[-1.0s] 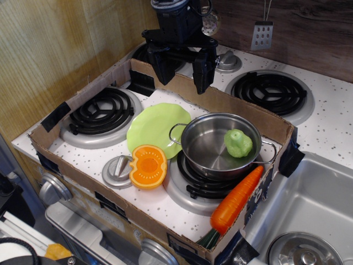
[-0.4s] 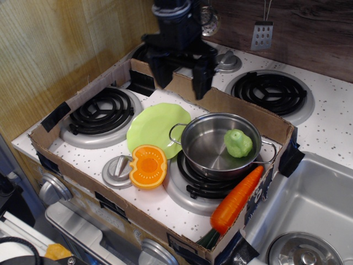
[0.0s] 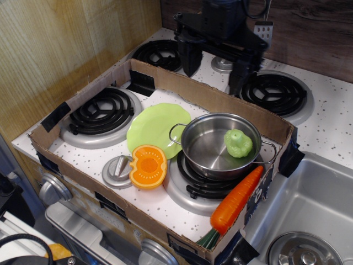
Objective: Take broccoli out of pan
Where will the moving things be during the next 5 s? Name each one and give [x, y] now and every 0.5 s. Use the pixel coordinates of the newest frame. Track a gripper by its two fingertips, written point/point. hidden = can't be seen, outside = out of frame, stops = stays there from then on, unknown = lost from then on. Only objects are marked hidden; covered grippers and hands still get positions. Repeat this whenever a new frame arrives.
green toy broccoli: [238, 144] [238, 144] [238, 144] [237, 144] [235, 144] [230, 125] [226, 94] [175, 104] [109, 130] [93, 145] [97, 150]
black robot gripper: [189, 77]/[233, 94] [199, 106]/[244, 122] [208, 131]/[253, 145] [212, 141]/[250, 151] [215, 151]/[243, 157] [212, 133]/[240, 138] [207, 102]/[239, 107] [157, 113]/[190, 115] [93, 142]/[124, 141] [76, 155]/[111, 153] [61, 160]/[106, 157]

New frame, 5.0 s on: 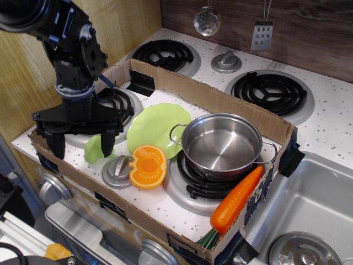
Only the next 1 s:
black robot gripper: [61, 160]/[106, 157] [77, 114]/[127, 115] [100, 96]/[147, 95]

